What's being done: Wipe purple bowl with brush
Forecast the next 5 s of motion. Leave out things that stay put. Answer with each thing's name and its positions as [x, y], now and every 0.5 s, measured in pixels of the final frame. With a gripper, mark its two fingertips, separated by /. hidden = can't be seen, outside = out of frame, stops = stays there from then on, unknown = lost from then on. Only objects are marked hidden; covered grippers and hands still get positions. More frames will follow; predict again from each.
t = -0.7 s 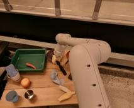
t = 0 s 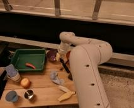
black-handled brush: [62, 62] [61, 62] [60, 62] [61, 61] [60, 60] [61, 59] [63, 59] [61, 60] [60, 61] [60, 61] [56, 58]
robot's right gripper: [61, 59]/[61, 59] [57, 59]/[58, 59] [58, 60]/[59, 60] [60, 58]/[60, 58] [57, 57]/[57, 57] [58, 59]/[59, 59] [61, 56]/[61, 56] [54, 55]/[55, 55] [56, 59]/[56, 58] [61, 59]/[62, 58] [56, 55]/[57, 55]

